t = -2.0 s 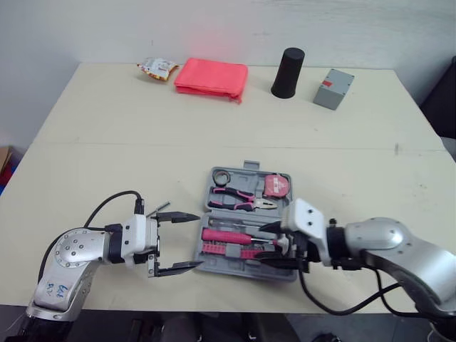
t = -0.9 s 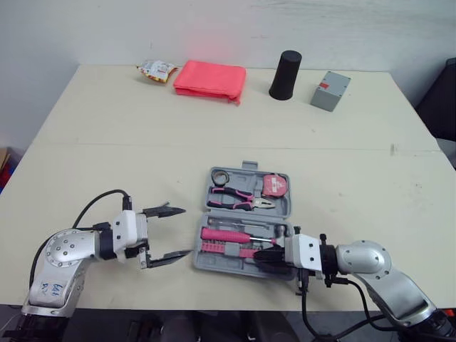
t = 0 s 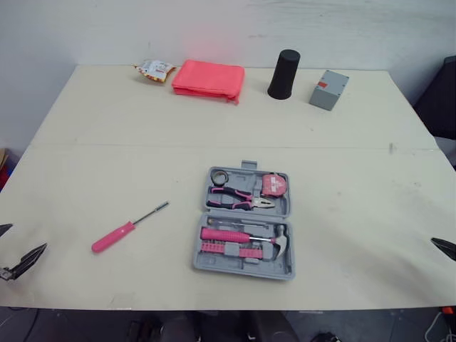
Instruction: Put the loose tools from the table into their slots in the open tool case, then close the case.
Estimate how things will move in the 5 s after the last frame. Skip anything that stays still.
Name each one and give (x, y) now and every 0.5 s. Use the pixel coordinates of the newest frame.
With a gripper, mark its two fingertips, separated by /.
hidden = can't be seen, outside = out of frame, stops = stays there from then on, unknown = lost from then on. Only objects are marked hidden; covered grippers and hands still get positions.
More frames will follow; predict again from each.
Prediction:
pink-handled screwdriver: (130, 227) (130, 227) (132, 226) (175, 233) (239, 247) (249, 256) (250, 255) (253, 258) (254, 261) stops
left gripper: (13, 224)/(48, 243) (108, 208)/(125, 236) (127, 217)/(140, 234) (171, 228)/(173, 239) (230, 241)/(228, 255) (240, 252)/(241, 262) (242, 252)/(243, 262) (249, 245)/(249, 267) (256, 239)/(253, 271) (253, 255)/(252, 266) (236, 245)/(236, 250)
right gripper: (452, 199)/(430, 239) (343, 171)/(325, 214) (311, 189)/(300, 238) (321, 202)/(310, 250) (336, 222)/(324, 267) (346, 241)/(332, 287) (345, 240)/(330, 285) (340, 235)/(326, 279) (338, 230)/(322, 274) (338, 229)/(322, 272) (331, 228)/(319, 259)

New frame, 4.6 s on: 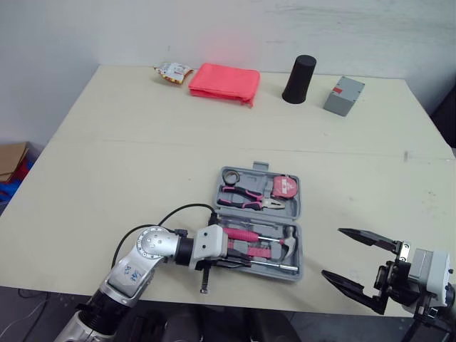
pink-handled screwdriver: (254, 261) (253, 263) (253, 265) (252, 264) (244, 254) (240, 248) (240, 247) (240, 247) (239, 246) (239, 243) (239, 238)
grey plastic tool case: (254, 222) (255, 224) (256, 225) (255, 224) (245, 215) (239, 209) stops
left gripper: (252, 259)/(252, 265) (232, 241)/(232, 246) (212, 224)/(212, 227) (197, 209)/(197, 211) (201, 205)/(201, 207) (192, 195)/(198, 201) (165, 177)/(185, 192) (188, 183)/(204, 184) (198, 187)/(208, 182) (196, 186)/(204, 186) (189, 184)/(199, 192)
right gripper: (338, 229)/(321, 271) (329, 228)/(318, 256) (320, 227)/(315, 241) (308, 224)/(308, 226) (287, 210)/(287, 213) (279, 198)/(279, 201) (292, 188)/(292, 191) (275, 182)/(276, 185) (271, 182)/(272, 186) (274, 179)/(273, 187) (283, 177)/(277, 191)

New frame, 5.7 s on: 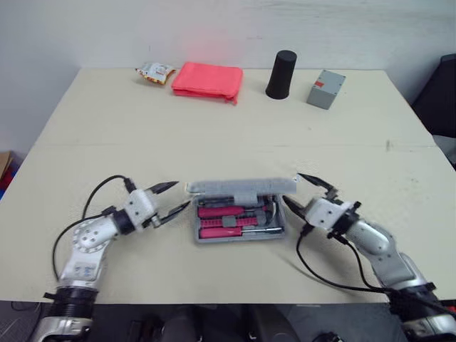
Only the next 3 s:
grey plastic tool case: (241, 210) (243, 213) (243, 211) (241, 199) (246, 197) (239, 197) (236, 197)
left gripper: (180, 181)/(192, 201) (188, 176)/(192, 184) (206, 176)/(206, 179) (201, 187)/(201, 190) (212, 171)/(212, 173) (259, 184)/(259, 186) (258, 186)/(258, 188)
right gripper: (296, 173)/(282, 196) (296, 228)/(292, 237) (280, 241)/(280, 244) (280, 202)/(280, 204) (296, 201)/(296, 204) (269, 213)/(269, 216) (256, 212)/(256, 214)

